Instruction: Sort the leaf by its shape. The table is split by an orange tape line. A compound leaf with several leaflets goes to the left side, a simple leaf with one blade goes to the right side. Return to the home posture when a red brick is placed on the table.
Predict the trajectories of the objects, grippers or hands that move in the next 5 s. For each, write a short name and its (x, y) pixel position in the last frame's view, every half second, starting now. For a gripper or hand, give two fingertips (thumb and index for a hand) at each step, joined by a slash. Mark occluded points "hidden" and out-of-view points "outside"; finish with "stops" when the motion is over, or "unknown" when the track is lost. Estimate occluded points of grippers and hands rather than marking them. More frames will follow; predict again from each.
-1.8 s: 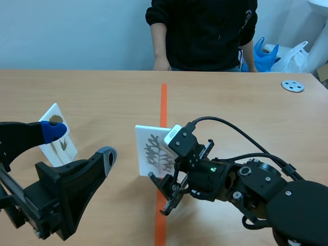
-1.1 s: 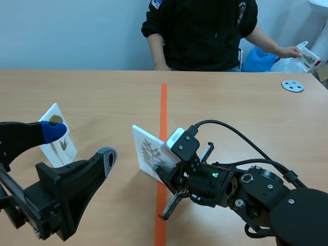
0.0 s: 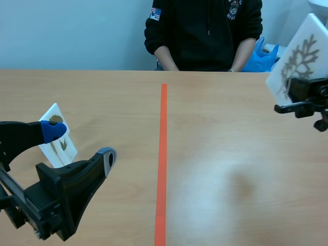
large white card with branching brown leaf: (301, 66) (309, 104) (291, 109) (278, 113) stops
hand on the left: outside outside outside outside outside outside outside outside (176, 153)/(145, 159) (178, 143)/(146, 147) (182, 72)/(168, 75)
robot's left gripper: (61, 129)/(106, 149) (61, 129)/(106, 148) (61, 129)/(106, 148) (61, 129)/(106, 149) (61, 130)/(106, 151) (61, 130)/(106, 151) (61, 131)/(106, 156) (52, 134)/(98, 151) stops
robot's right gripper: (286, 84)/(289, 83) (297, 116)/(299, 116) (278, 118)/(281, 118) (266, 118)/(287, 119) (285, 72)/(312, 73) (295, 56)/outside (255, 123)/(300, 101) (254, 144)/(298, 120) (254, 144)/(299, 120) (254, 144)/(299, 120) (256, 149)/(300, 123)

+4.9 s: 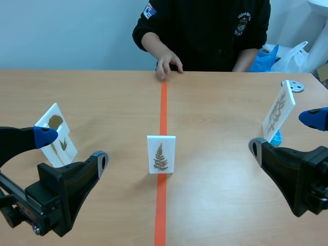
white card with fern leaf: (161, 154) (161, 154) (161, 154) (161, 154) (165, 149) (174, 135) (184, 122) (203, 116) (239, 121) (274, 126) (288, 133)
small white card with green lobed leaf: hidden hidden hidden (285, 61) hidden hidden hidden (301, 58) hidden hidden hidden
hand on the right: outside outside (250, 66)/(260, 65) (272, 64)/(282, 61) (261, 72)/(268, 72) (273, 66)/(279, 65) (285, 60)/(291, 58) (292, 56)/(298, 54) outside outside outside
robot's right gripper: (255, 147)/(299, 122) (246, 158)/(284, 138) (205, 169)/(234, 144) (152, 174)/(179, 146) (151, 173)/(164, 158) (156, 165)/(159, 163) (157, 142)/(160, 140) (212, 115)/(215, 113) (271, 111)/(275, 111) (280, 141)/(284, 141) (280, 141)/(283, 142)

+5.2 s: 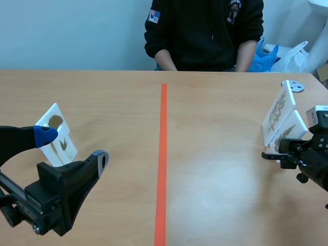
white card with fern leaf: (287, 137) (281, 142) stops
small white card with green lobed leaf: hidden hidden hidden hidden (182, 47) (156, 136) (159, 150) (160, 155) stops
hand on the left: outside outside outside outside (178, 52)/(180, 63) (170, 135)/(142, 140) (181, 135)/(149, 138) (186, 70)/(173, 73) (173, 71)/(168, 77) outside outside
robot's left gripper: (53, 134)/(99, 151) (53, 134)/(99, 151) (53, 134)/(99, 151) (53, 134)/(99, 151) (53, 135)/(99, 152) (52, 127)/(99, 146) stops
robot's right gripper: (280, 142)/(283, 142) (277, 141)/(284, 142) (296, 112)/(314, 113) (311, 49)/outside (280, 129)/(326, 112) (267, 135)/(311, 118) (267, 136)/(311, 118) (263, 140)/(307, 119) (216, 153)/(251, 127) (181, 153)/(207, 130) (151, 171)/(171, 148)

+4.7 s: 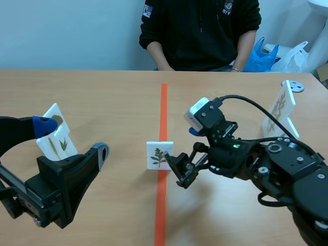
small white card with green lobed leaf: (160, 155) (157, 157) (154, 158) (172, 134) (198, 101) (261, 100) (278, 150) (279, 154) (272, 158) stops
hand on the left: outside outside outside outside (180, 72)/(173, 78) (179, 71)/(173, 78) (179, 72)/(173, 78) outside outside (184, 73)/(179, 78) (195, 58)/(193, 64)
hand on the right: outside outside (261, 74)/(272, 74) outside outside outside outside (273, 70)/(283, 71) (273, 73)/(284, 73) (263, 72)/(272, 73) (227, 69)/(233, 72)
robot's right gripper: (167, 154)/(190, 133) (149, 177)/(168, 155) (145, 173)/(156, 160) (152, 162)/(155, 159) (182, 110)/(185, 108) (256, 108)/(260, 106) (273, 157)/(276, 157) (273, 158)/(276, 157) (266, 156)/(283, 156) (282, 108)/(304, 107) (283, 80)/outside

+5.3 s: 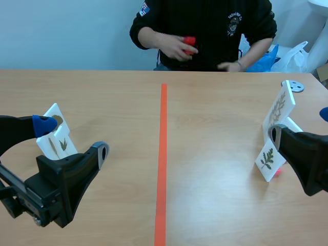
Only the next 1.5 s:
red and green toy brick flower: (188, 46) (155, 134) (159, 151) (159, 151)
hand on the left: (187, 39)/(198, 52) (171, 139)/(149, 128) (175, 161)/(149, 138) (183, 63)/(175, 51)

